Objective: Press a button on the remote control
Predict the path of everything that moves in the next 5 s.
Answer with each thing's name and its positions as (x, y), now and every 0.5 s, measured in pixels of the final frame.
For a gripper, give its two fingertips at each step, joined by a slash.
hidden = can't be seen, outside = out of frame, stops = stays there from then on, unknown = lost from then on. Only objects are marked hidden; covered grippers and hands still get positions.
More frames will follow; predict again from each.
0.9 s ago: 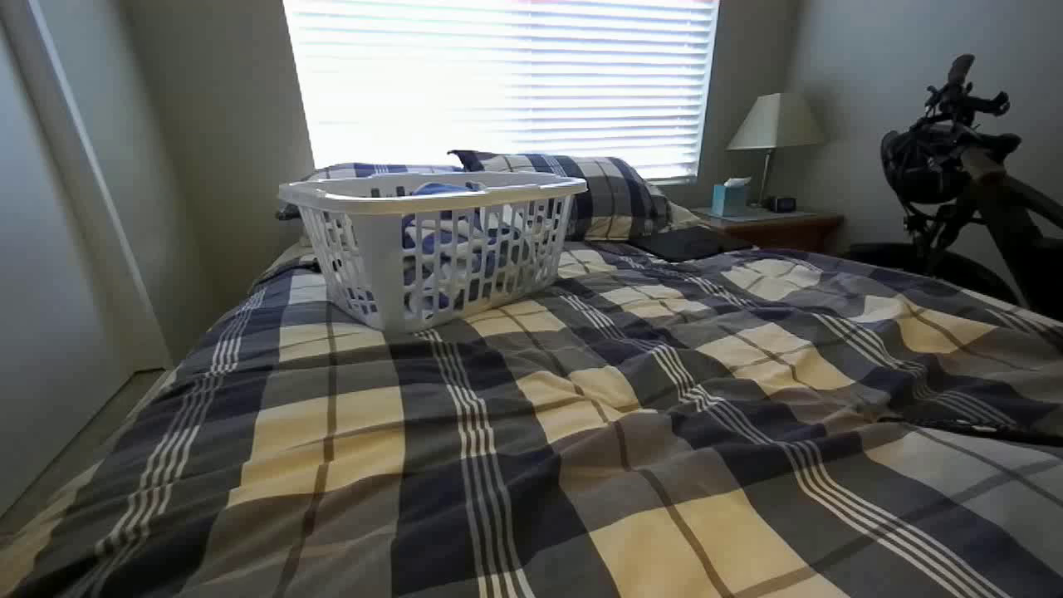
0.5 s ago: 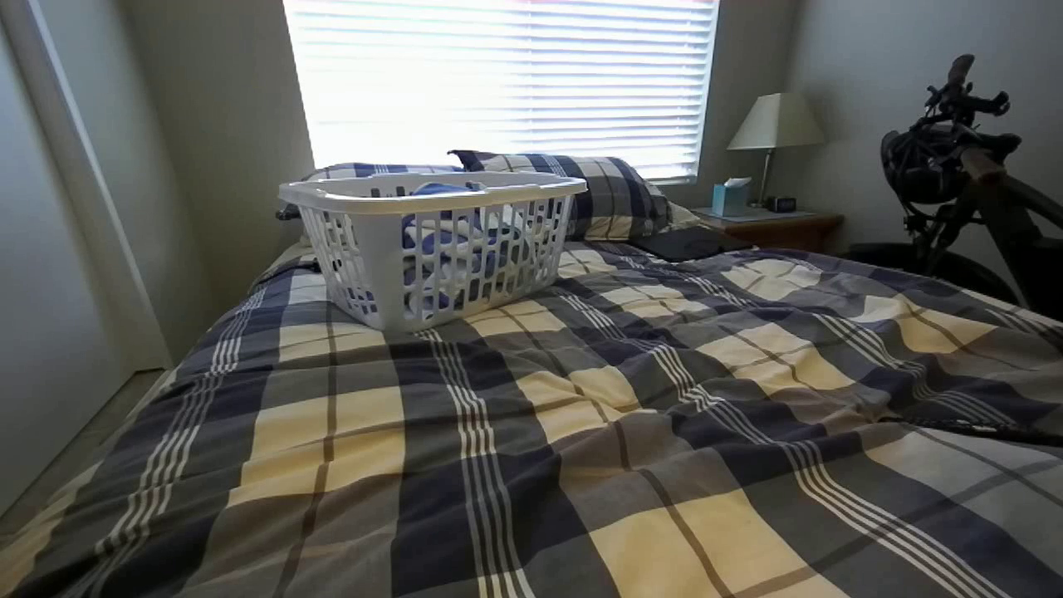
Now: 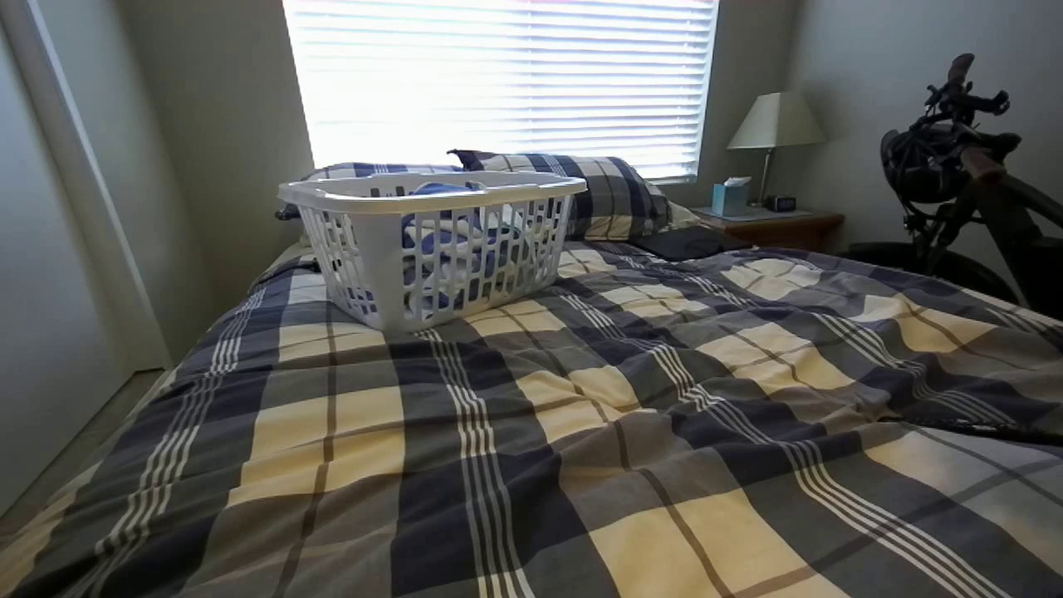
gripper: outside outside outside (1048, 367)/(1045, 364) (1029, 400)/(1026, 398) (1026, 400)/(1023, 398) (1020, 411)/(1017, 410) (988, 407)/(985, 406) (971, 414)/(968, 413) (967, 427)/(964, 425) (969, 427)/(966, 425)

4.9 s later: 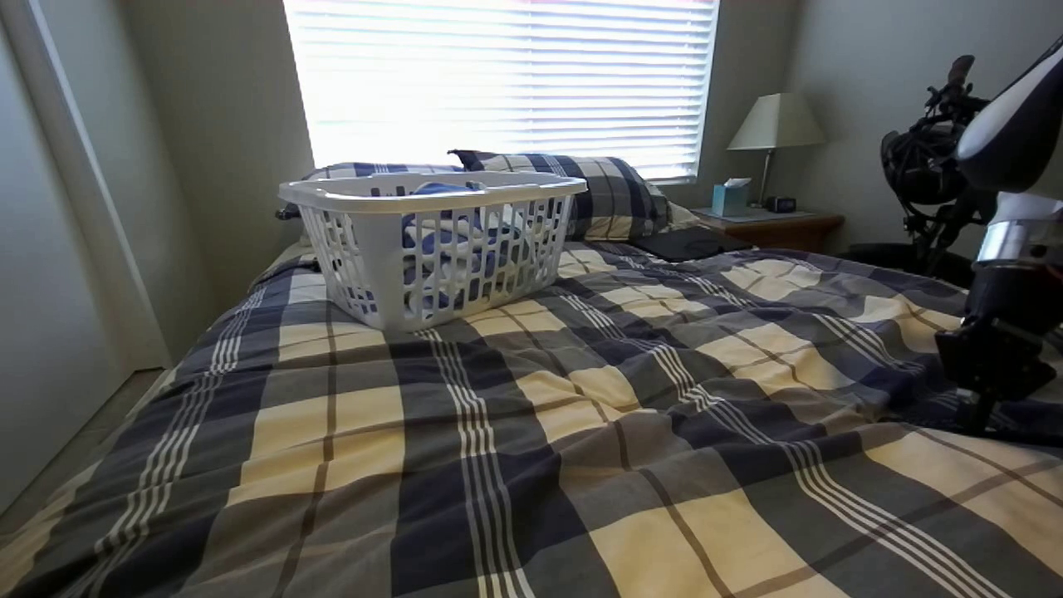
black remote control: (980, 432) (980, 432) (980, 432) (980, 432) (980, 433) (980, 439) (978, 455) (977, 442) stops
gripper: (970, 428)/(966, 426) (960, 419)/(957, 418) (952, 421)/(949, 420) (946, 427)/(943, 425) (947, 426)/(943, 425) (951, 436)/(947, 434) (952, 470)/(948, 468) (947, 438)/(944, 436) (994, 353)/(974, 350) (1032, 282)/(991, 280) (1059, 269)/(1018, 263)

